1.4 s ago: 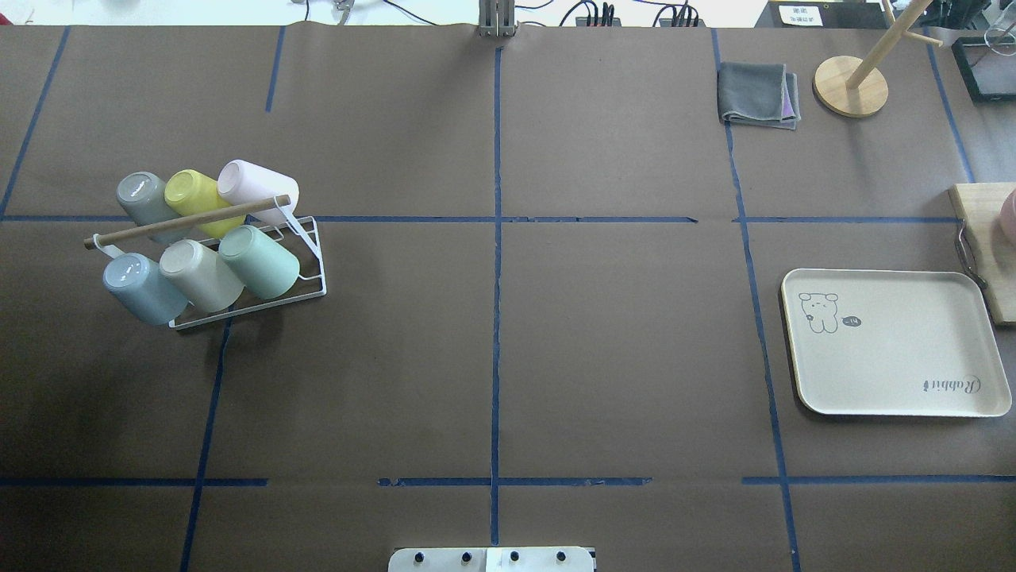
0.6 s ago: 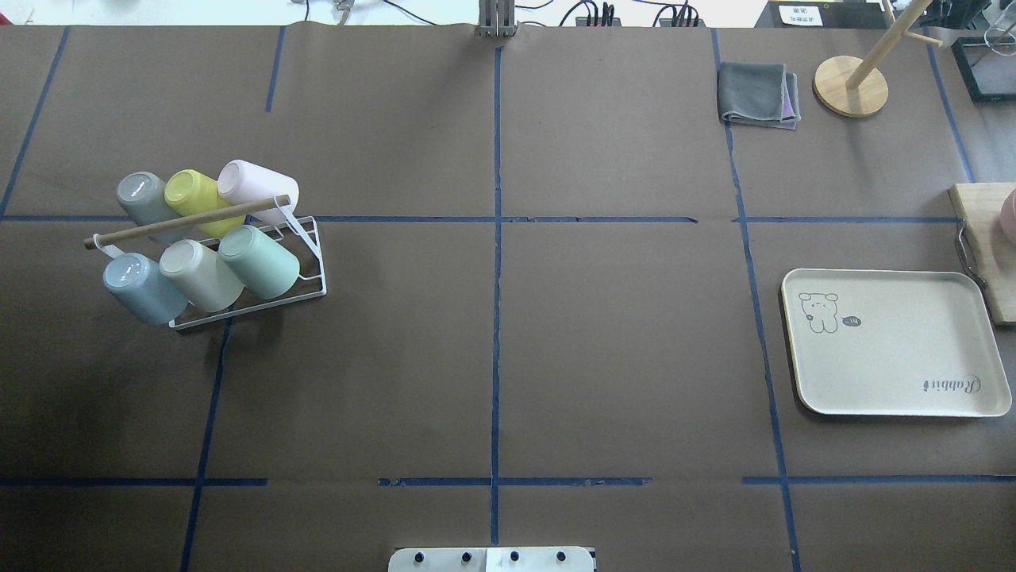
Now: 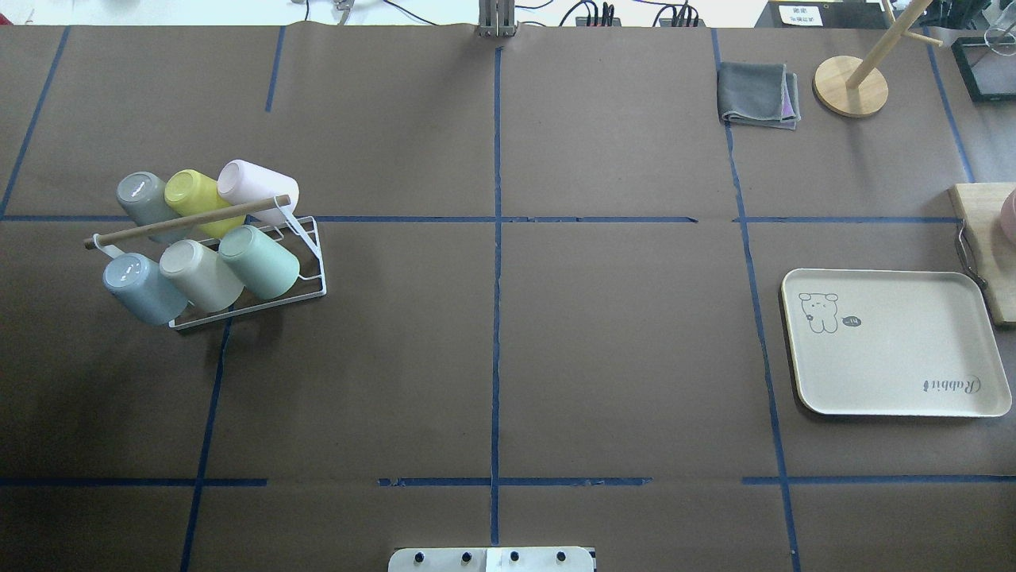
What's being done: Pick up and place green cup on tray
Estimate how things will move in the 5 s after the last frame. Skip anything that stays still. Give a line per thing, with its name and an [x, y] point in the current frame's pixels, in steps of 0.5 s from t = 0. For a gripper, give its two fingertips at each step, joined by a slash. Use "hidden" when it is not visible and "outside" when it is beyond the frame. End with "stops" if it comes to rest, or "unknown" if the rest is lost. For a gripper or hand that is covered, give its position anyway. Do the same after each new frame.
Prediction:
robot's right gripper: outside outside outside outside outside [999, 324]/outside [981, 338]/outside [976, 345]/outside [977, 351]/[1009, 353] [989, 355]/[995, 355] [987, 348]/[990, 348]

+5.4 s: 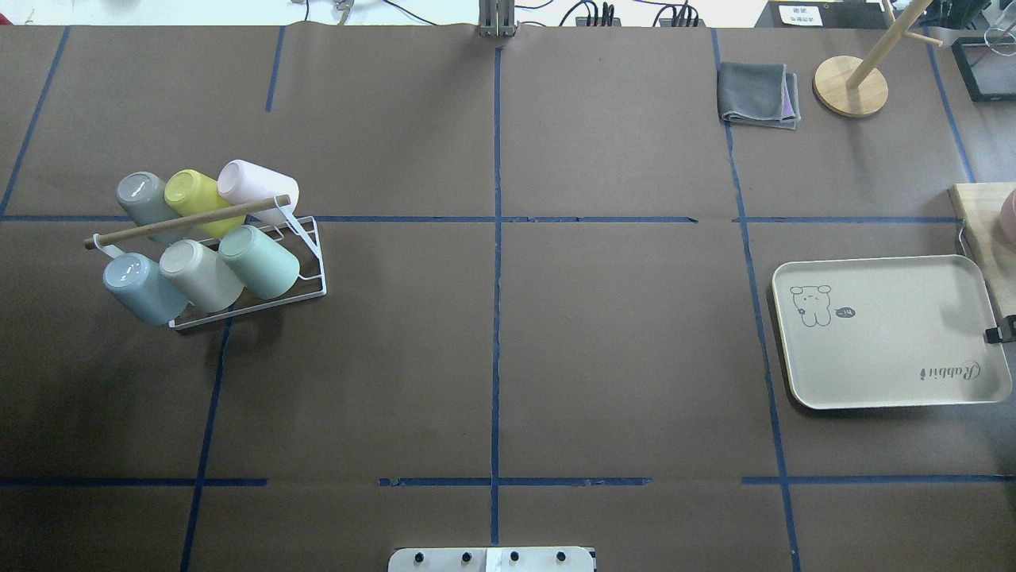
cream rabbit tray: [891, 332] [906, 292] [811, 275] [697, 263] [595, 266] [515, 299] [501, 309] [499, 318] [497, 329] stops
robot's right gripper: [996, 329]/[999, 329] outside [996, 244]/[999, 245] [858, 229]/[860, 230] [690, 282]/[693, 282] [612, 306]/[615, 307] [605, 317]/[608, 318] [599, 326]/[603, 326] [572, 311]/[623, 319] [588, 273]/[647, 287] [617, 246]/[677, 263]

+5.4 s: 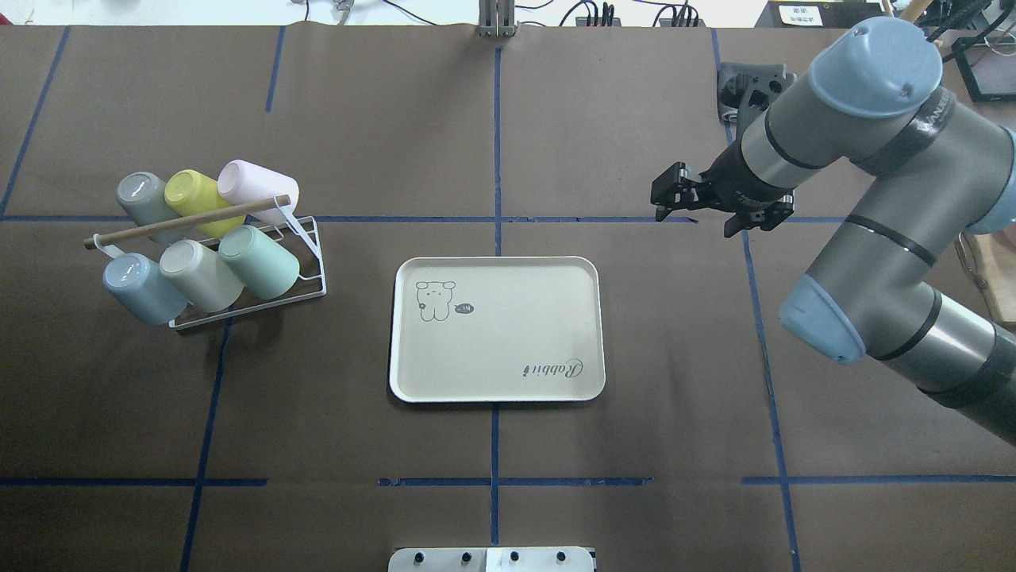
robot's left gripper: outside outside outside [41, 158]/[61, 244] [156, 227]/[120, 296] [233, 242]/[176, 294] [279, 250]/[221, 293] [294, 253]/[239, 293] [291, 238]/[237, 276] stops
robot's right gripper: [659, 217]/[721, 232] [736, 190]/[800, 198] [803, 187]/[866, 191] [822, 190]/[885, 192] [827, 195]/[890, 198] [837, 195]/[900, 199] [883, 182]/[946, 185] [903, 173]/[965, 177] stops

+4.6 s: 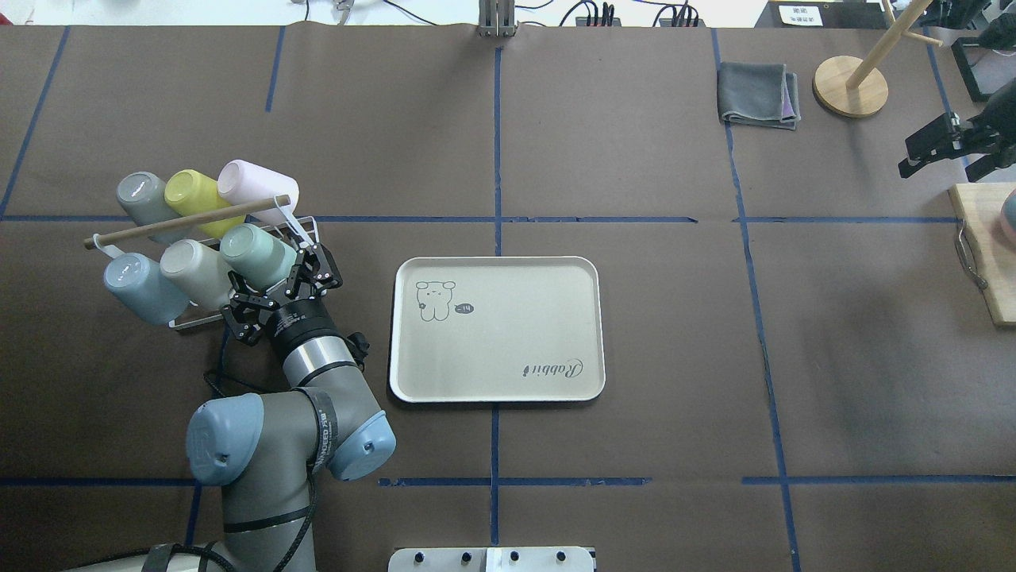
green cup: [260, 257] [258, 255] [254, 250] [247, 243] [241, 238] [235, 234] [219, 225] [189, 190] [209, 182] [280, 196] [369, 210]
robot's left gripper: [289, 237]/[237, 272] [285, 240]/[239, 269] [280, 237]/[239, 260] [274, 233]/[231, 255] [263, 226]/[219, 248] [261, 223]/[215, 245] [246, 213]/[199, 237] [224, 181]/[175, 209] [226, 158]/[191, 201] [285, 175]/[287, 229] [346, 195]/[377, 243]

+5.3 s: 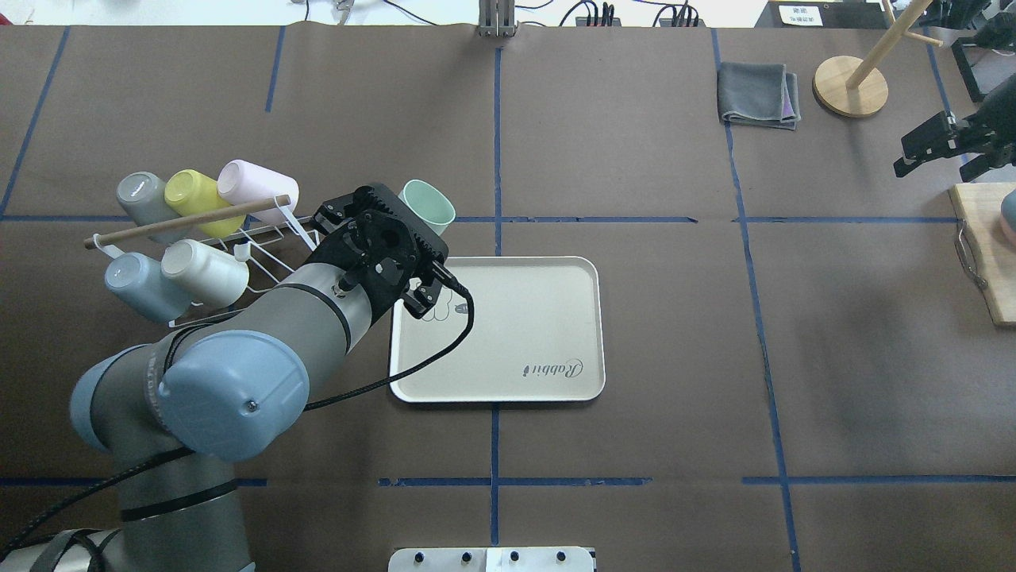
green cup: [421, 214] [454, 223] [461, 246] [474, 265] [493, 278] [502, 284] [506, 284] stops
robot's left gripper: [391, 208]/[430, 245] [435, 216]/[474, 246] [439, 244]/[472, 270] [461, 257]/[493, 283] [476, 274]/[508, 301] [486, 279]/[518, 305] [487, 279]/[521, 307] [483, 278]/[523, 311] [483, 272]/[529, 310] [487, 252]/[536, 292] [474, 216]/[524, 256]
robot's right gripper: [899, 172]/[960, 177] [914, 167]/[976, 171] [975, 165]/outside [1014, 175]/outside stops

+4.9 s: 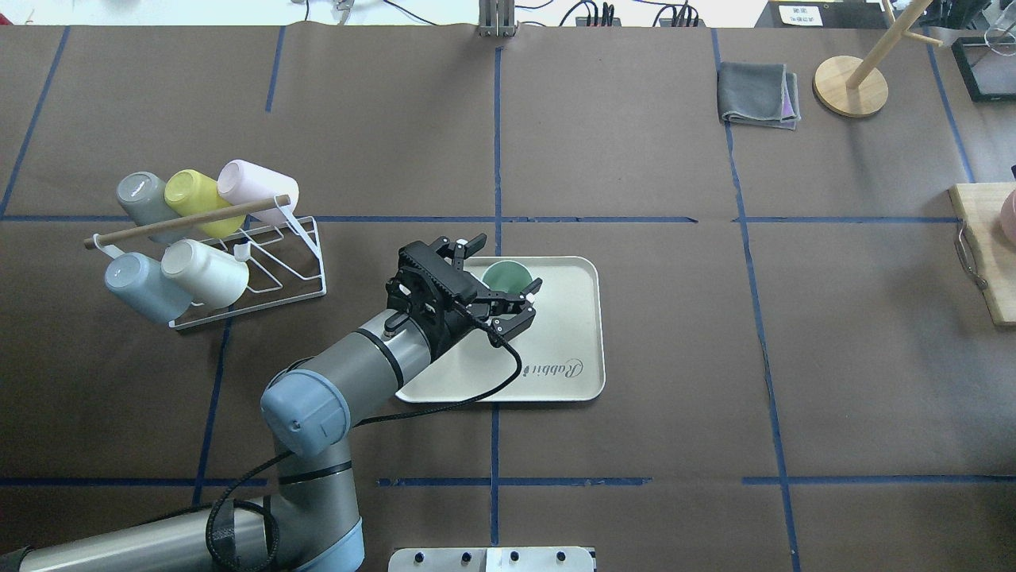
robot's left gripper: [485, 227]/[536, 268] [415, 175]/[466, 215] [264, 119]/[314, 151] [48, 100]/[92, 124] outside outside outside outside stops

